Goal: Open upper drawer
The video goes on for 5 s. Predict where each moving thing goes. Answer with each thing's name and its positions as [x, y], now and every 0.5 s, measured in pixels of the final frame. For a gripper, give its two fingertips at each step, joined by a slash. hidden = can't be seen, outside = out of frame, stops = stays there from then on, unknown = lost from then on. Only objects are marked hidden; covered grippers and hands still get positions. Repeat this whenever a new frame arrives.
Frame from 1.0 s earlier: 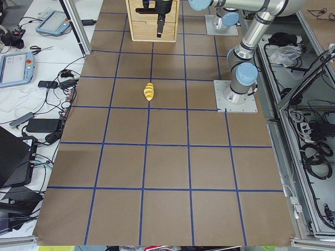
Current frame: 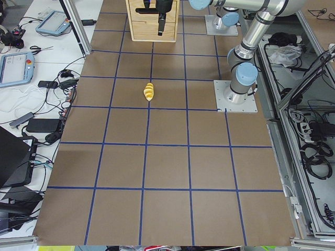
black robot gripper: [160, 35]/[160, 31] [156, 30]/[157, 25] [152, 25]/[154, 19] [150, 21]/[151, 15] [151, 23]/[152, 15] [152, 25]/[153, 16] [153, 25]/[153, 16] [153, 25]/[153, 16] [153, 26]/[153, 17] [153, 29]/[153, 20] [152, 31]/[152, 22]

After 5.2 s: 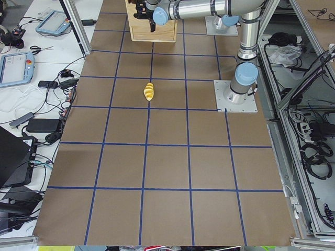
wooden drawer with black handle: [152, 9] [152, 11] [152, 13] [152, 15] [151, 18] [151, 20] stops
black robot gripper: [152, 32]/[152, 23] [151, 35]/[152, 26] [152, 36]/[152, 27] [152, 38]/[152, 29] [151, 40]/[152, 32] [151, 42]/[151, 34] [151, 44]/[151, 35] [151, 44]/[151, 35] [152, 41]/[152, 33] [153, 38]/[153, 31] [154, 37]/[154, 30]

